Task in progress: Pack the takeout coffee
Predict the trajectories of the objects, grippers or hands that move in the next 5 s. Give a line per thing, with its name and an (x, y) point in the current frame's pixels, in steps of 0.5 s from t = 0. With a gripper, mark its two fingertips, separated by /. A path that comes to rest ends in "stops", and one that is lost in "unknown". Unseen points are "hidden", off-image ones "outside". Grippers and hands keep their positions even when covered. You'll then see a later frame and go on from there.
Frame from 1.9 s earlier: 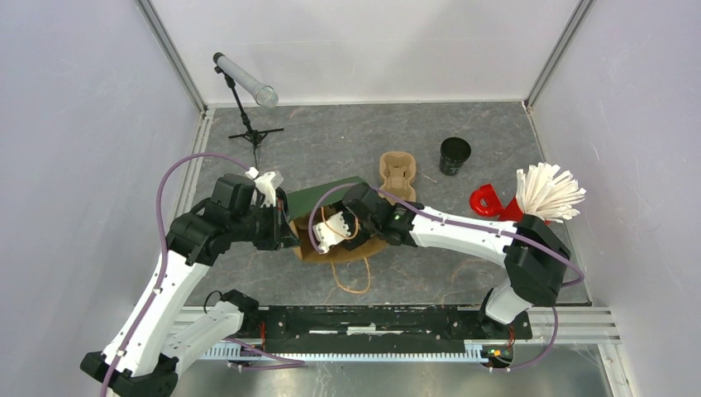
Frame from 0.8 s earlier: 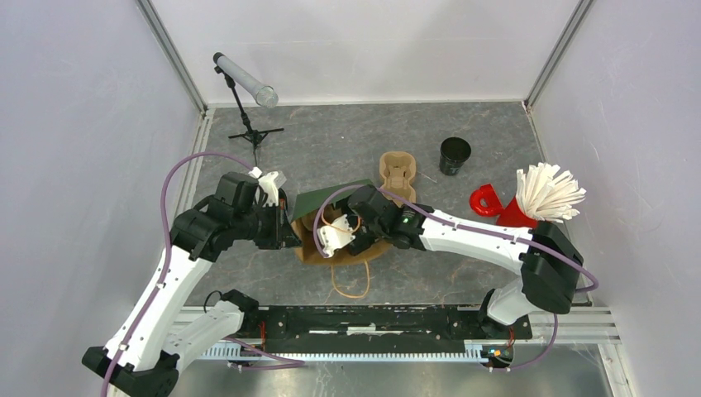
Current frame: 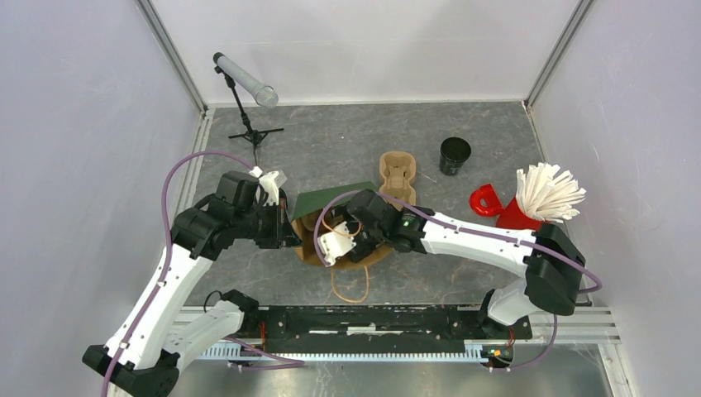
green paper bag: (338, 224) (337, 222) (337, 220) (336, 219) (336, 217) (337, 214) (338, 210) (337, 207) stops
robot's left gripper: (301, 243)/(301, 243) (301, 243)/(301, 243) (301, 243)/(301, 243) (301, 242)/(301, 242) (301, 241)/(301, 241) (303, 232)/(303, 232) (305, 234)/(305, 234) (305, 232)/(305, 232) (305, 230)/(305, 230) (299, 223)/(299, 223) (292, 220)/(292, 220)
robot's right gripper: (361, 232)/(349, 204) (359, 227)/(351, 206) (360, 220)/(356, 208) (360, 214)/(358, 205) (365, 220)/(362, 209) (362, 216)/(359, 205) (365, 210)/(362, 198) (361, 210)/(358, 197) (365, 201)/(364, 188) (377, 193)/(381, 176) (385, 175)/(397, 159)

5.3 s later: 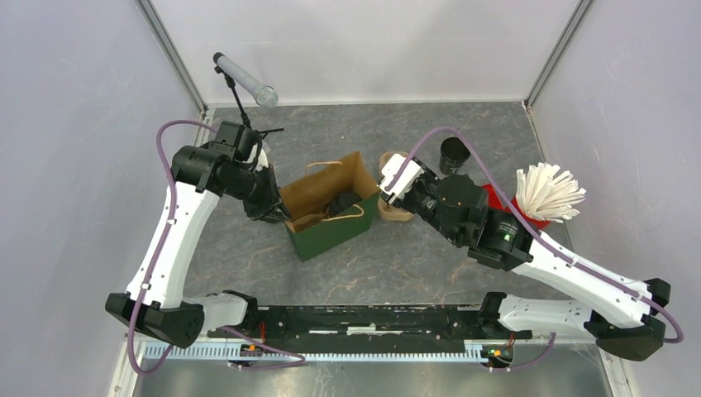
robot's left gripper: (291, 219)/(291, 219) (291, 224)/(291, 224) (274, 213)/(296, 202) (255, 187)/(286, 175) (252, 191)/(283, 182) (253, 194)/(284, 185) stops
robot's right gripper: (385, 177)/(397, 162) (393, 173)/(410, 156) (398, 172)/(429, 159) (463, 145)/(496, 143) (504, 189)/(531, 191) (521, 192)/(536, 194) (518, 200)/(531, 201) (522, 194)/(531, 195) (525, 194)/(525, 194) (555, 162)/(555, 162) (586, 135)/(586, 135)

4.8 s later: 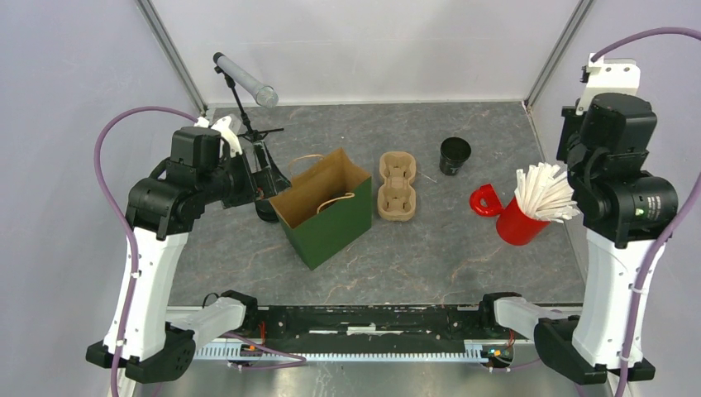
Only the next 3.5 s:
white wrapped straw: hidden (567, 138) (479, 107) (410, 135) (369, 157) (333, 188) hidden hidden
robot's left gripper: (257, 193)/(289, 184) (258, 192)/(289, 183) (254, 190)/(286, 181) (251, 190)/(283, 181) (251, 189)/(283, 180) (248, 189)/(280, 181) (247, 189)/(279, 180) (238, 174)/(271, 165)
robot's right gripper: (582, 132)/(582, 132) (579, 128)/(579, 128) (499, 96)/(499, 96) (423, 124)/(423, 124) (399, 135)/(399, 135) (354, 160)/(354, 160) (342, 167)/(347, 164) (350, 136)/(373, 119)

